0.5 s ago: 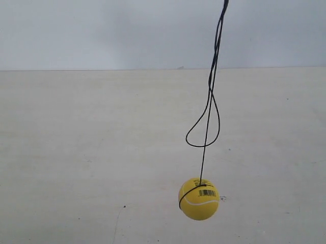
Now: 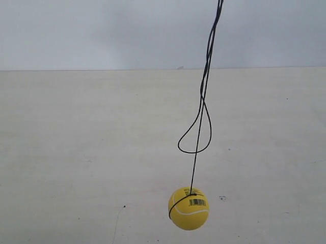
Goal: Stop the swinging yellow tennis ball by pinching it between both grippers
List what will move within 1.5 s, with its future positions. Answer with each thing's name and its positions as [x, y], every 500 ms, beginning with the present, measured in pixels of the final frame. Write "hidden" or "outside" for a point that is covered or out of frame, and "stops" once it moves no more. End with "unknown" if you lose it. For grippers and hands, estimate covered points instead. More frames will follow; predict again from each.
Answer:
yellow tennis ball on black string: [188, 208] [205, 203] [199, 199] [238, 192]

